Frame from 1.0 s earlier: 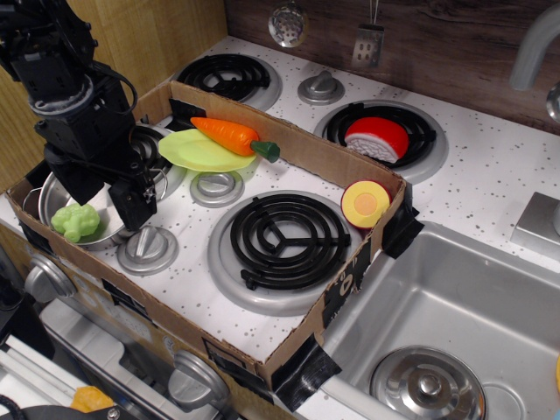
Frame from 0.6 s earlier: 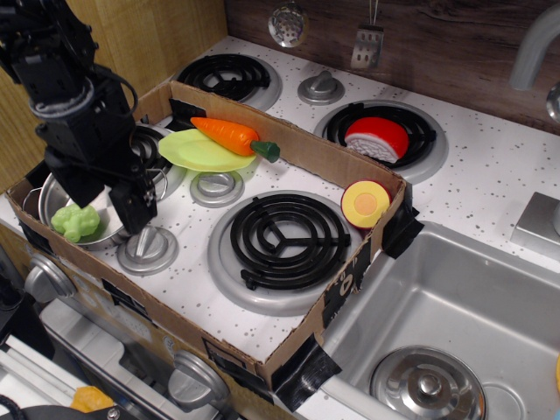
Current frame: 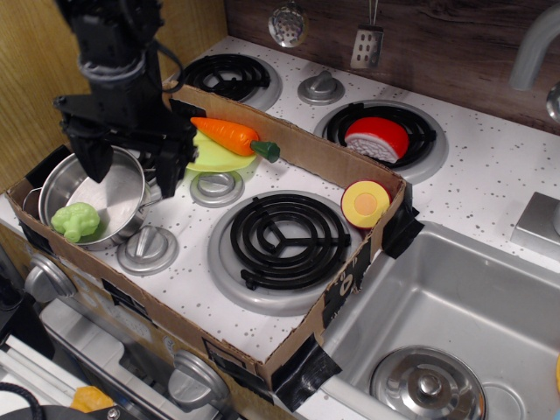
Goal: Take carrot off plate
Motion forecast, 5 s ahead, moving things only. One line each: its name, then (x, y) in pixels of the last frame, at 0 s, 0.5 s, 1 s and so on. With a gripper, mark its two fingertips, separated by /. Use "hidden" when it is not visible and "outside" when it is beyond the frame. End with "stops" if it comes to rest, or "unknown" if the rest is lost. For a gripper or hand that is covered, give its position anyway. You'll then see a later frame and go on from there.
orange toy carrot: (235, 138) (235, 138) (235, 138) (235, 138) (237, 138) (233, 140) (232, 140) (235, 140) (238, 138) (248, 131) (246, 188)
black robot gripper: (98, 179)/(167, 194) (135, 157)/(200, 158) (172, 136)/(233, 122) (191, 136)/(241, 111) (197, 144)/(239, 117) (206, 158)/(245, 129) (209, 161)/(248, 135) (221, 156)/(249, 139) (227, 155)/(254, 139) (238, 148)/(265, 131) (240, 207)/(264, 189)

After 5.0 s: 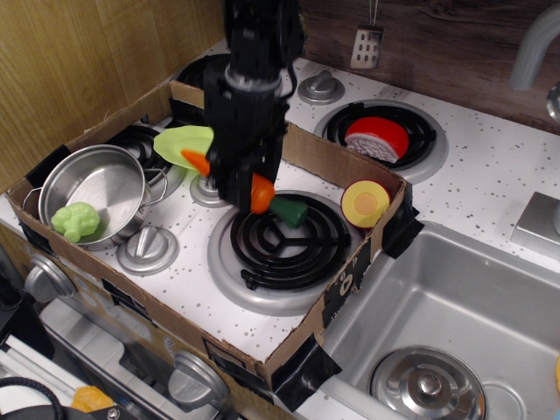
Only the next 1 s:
orange toy carrot: (246, 188) (265, 205) (284, 222)
black robot gripper: (240, 207)/(264, 189) (255, 228)/(280, 205) (271, 249)/(295, 221)

